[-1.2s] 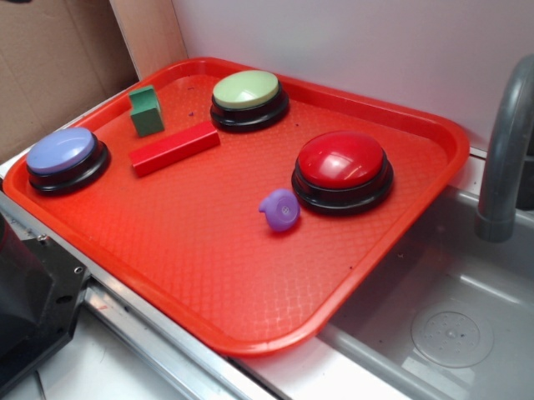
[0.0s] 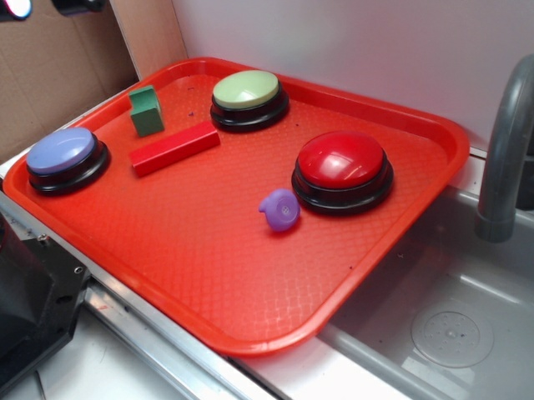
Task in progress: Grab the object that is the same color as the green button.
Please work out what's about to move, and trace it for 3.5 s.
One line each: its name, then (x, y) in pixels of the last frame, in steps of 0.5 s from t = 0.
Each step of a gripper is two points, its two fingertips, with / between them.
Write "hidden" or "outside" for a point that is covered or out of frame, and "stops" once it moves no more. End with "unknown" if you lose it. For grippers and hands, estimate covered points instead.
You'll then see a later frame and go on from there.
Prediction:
green arch block: (146, 111) (146, 111) (146, 111) (149, 110) (152, 109) (146, 101) (137, 88) (127, 74)
robot's right gripper: (28, 24)/(88, 18) (76, 63)/(134, 50) (106, 99)/(158, 82) (134, 116)/(181, 96) (138, 121)/(177, 100) (135, 124)/(169, 106) (128, 81)/(169, 67) (136, 72)/(180, 61)

